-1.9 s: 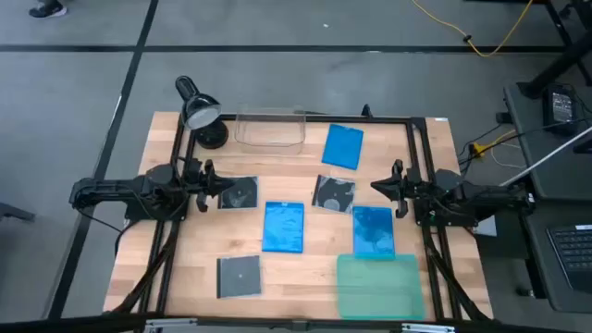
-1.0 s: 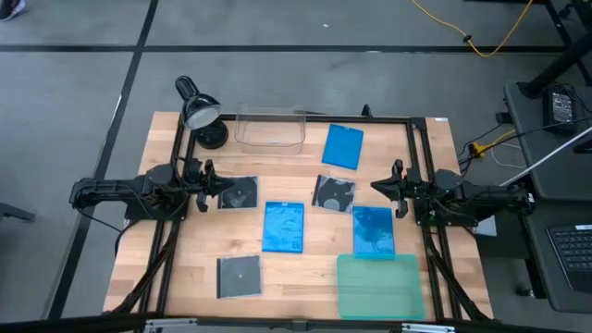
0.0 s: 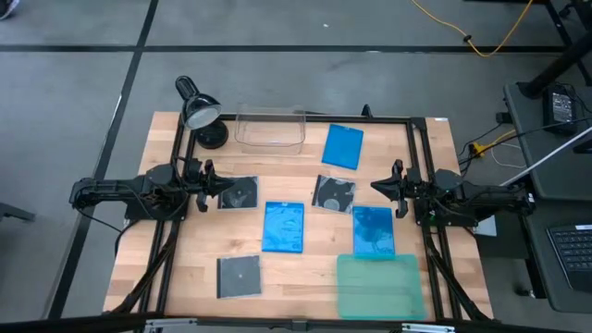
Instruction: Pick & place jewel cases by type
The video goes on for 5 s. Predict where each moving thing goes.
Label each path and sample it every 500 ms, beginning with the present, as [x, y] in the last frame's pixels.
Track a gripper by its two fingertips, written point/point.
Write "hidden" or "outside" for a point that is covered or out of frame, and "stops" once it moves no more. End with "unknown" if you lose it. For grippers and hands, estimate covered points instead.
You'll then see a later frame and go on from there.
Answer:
robot's left gripper: [236, 183]/[235, 184] [236, 183]/[235, 184] [235, 176]/[235, 176] [229, 162]/[229, 162] [221, 131]/[221, 131] [247, 148]/[247, 148] [259, 201]/[259, 201] [253, 230]/[253, 230] [252, 232]/[252, 233] [251, 228]/[251, 228] [253, 224]/[255, 226]
robot's right gripper: [370, 185]/[370, 184] [370, 185]/[370, 184] [370, 185]/[370, 184] [377, 177]/[377, 176] [379, 151]/[379, 149] [361, 158]/[361, 157] [344, 198]/[344, 198] [330, 218]/[330, 218] [314, 225]/[314, 225] [313, 226]/[313, 226] [307, 223]/[307, 223]

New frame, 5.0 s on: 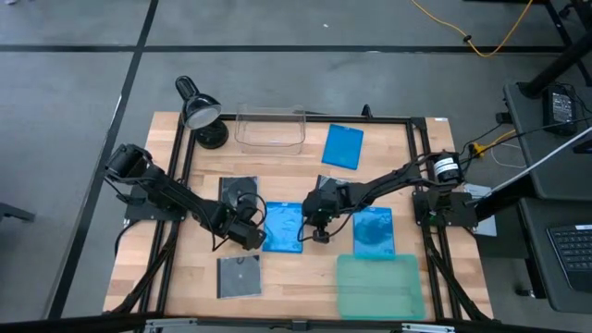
blue Blu-ray case: [283, 227] [282, 227] [283, 227] [284, 227] [284, 227] [285, 225] [286, 221] [283, 226] [280, 203] stops
robot's left gripper: [253, 224]/[255, 226] [257, 219]/[265, 223] [261, 224]/[270, 228] [267, 225]/[276, 229] [269, 224]/[278, 229] [278, 218]/[286, 223] [279, 217]/[285, 220] [277, 223]/[278, 223] [270, 202]/[270, 203] stops
robot's right gripper: [307, 223]/[307, 223] [305, 224]/[305, 223] [305, 224]/[305, 224] [306, 224]/[306, 224] [306, 224]/[306, 224] [305, 222]/[305, 222] [305, 222]/[305, 222] [318, 211]/[318, 211] [325, 179]/[325, 178] [317, 177]/[315, 163] [297, 183]/[294, 170]

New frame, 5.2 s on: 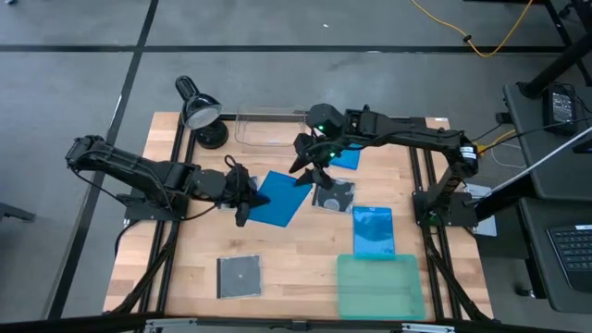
blue Blu-ray case: [278, 199] [279, 197] [283, 191] [305, 183] [345, 185] [374, 241] [359, 279] [376, 284] [380, 281] [384, 279] [379, 274]
robot's left gripper: [269, 199]/[269, 200] [271, 196]/[271, 197] [264, 194]/[264, 198] [236, 173]/[236, 178] [236, 178]/[236, 184] [235, 182]/[235, 188] [236, 176]/[237, 181] [237, 174]/[237, 179] stops
robot's right gripper: [294, 186]/[290, 174] [292, 188]/[290, 183] [293, 185]/[292, 183] [316, 171]/[316, 169] [364, 179]/[365, 177] [384, 242]/[386, 241] [374, 278]/[376, 277] [388, 280]/[390, 279] [395, 269]/[397, 267] [397, 269]/[399, 268] [388, 273]/[391, 272]

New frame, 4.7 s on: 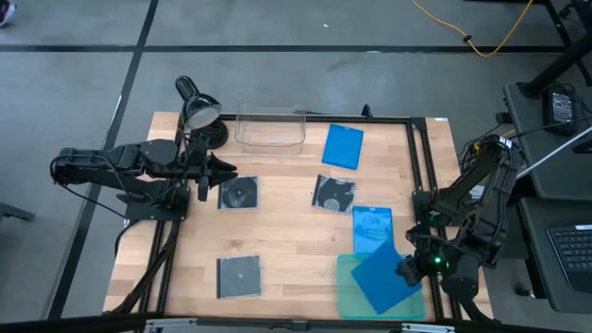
blue Blu-ray case: [386, 277] [374, 272] [369, 274] [367, 280] [364, 287] [364, 286] [367, 284] stops
robot's left gripper: [237, 169]/[238, 174] [237, 170]/[238, 176] [237, 172]/[237, 178] [237, 172]/[238, 177] [238, 172]/[238, 177] [241, 174]/[241, 180] [242, 176]/[242, 181] [245, 173]/[245, 179] [261, 174]/[262, 179] [271, 178]/[274, 182] [285, 176]/[289, 179]
robot's right gripper: [395, 272]/[397, 271] [380, 266]/[383, 265] [371, 271]/[374, 270] [367, 276]/[371, 274] [370, 288]/[378, 284] [391, 297]/[402, 292] [401, 268]/[413, 261] [388, 224]/[394, 215] [350, 198]/[350, 196] [365, 192]/[365, 192] [362, 192]/[362, 192]

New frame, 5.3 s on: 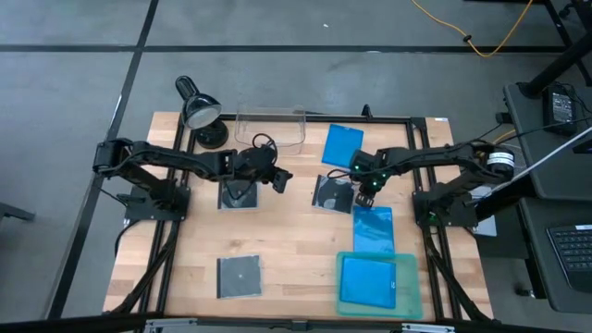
black CD jewel case: [334, 194] [331, 193] [319, 191] [319, 191] [317, 191] [318, 190] [319, 187] [322, 185] [324, 184] stops
robot's left gripper: [288, 173]/[292, 176] [286, 172]/[290, 174] [288, 183]/[292, 185] [295, 190]/[301, 192] [296, 193]/[304, 194] [299, 190]/[307, 190] [303, 187]/[311, 188] [309, 179]/[316, 180] [314, 177]/[321, 178] [315, 179]/[322, 180] [309, 190]/[317, 191]
robot's right gripper: [361, 195]/[361, 195] [353, 195]/[353, 195] [344, 194]/[344, 194] [340, 194]/[340, 194] stops

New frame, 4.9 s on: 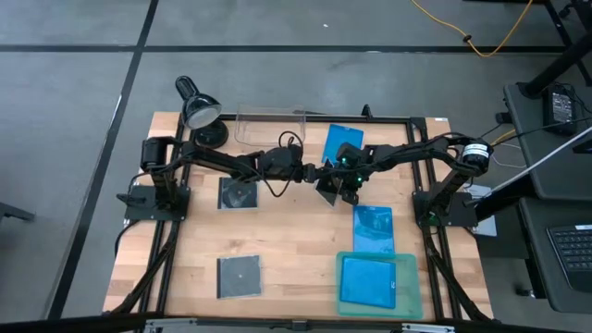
black CD jewel case: [329, 182] [319, 188] [320, 187] [321, 185] [315, 174] [306, 166] [297, 164] [289, 162] [273, 167] [263, 176] [258, 160]
robot's left gripper: [317, 180]/[324, 181] [316, 196]/[324, 197] [316, 192]/[323, 193] [318, 190]/[321, 190] [306, 182]/[306, 182] [297, 155]/[297, 155] [285, 154]/[285, 155] [276, 158]/[277, 158] [252, 166]/[252, 167] [245, 180]/[246, 180] [244, 165]/[245, 165]
robot's right gripper: [339, 194]/[339, 194] [337, 193]/[337, 193] [337, 194]/[338, 193] [342, 196]/[342, 196] [346, 187]/[346, 187] [340, 161]/[340, 161] [331, 154]/[331, 153] stops

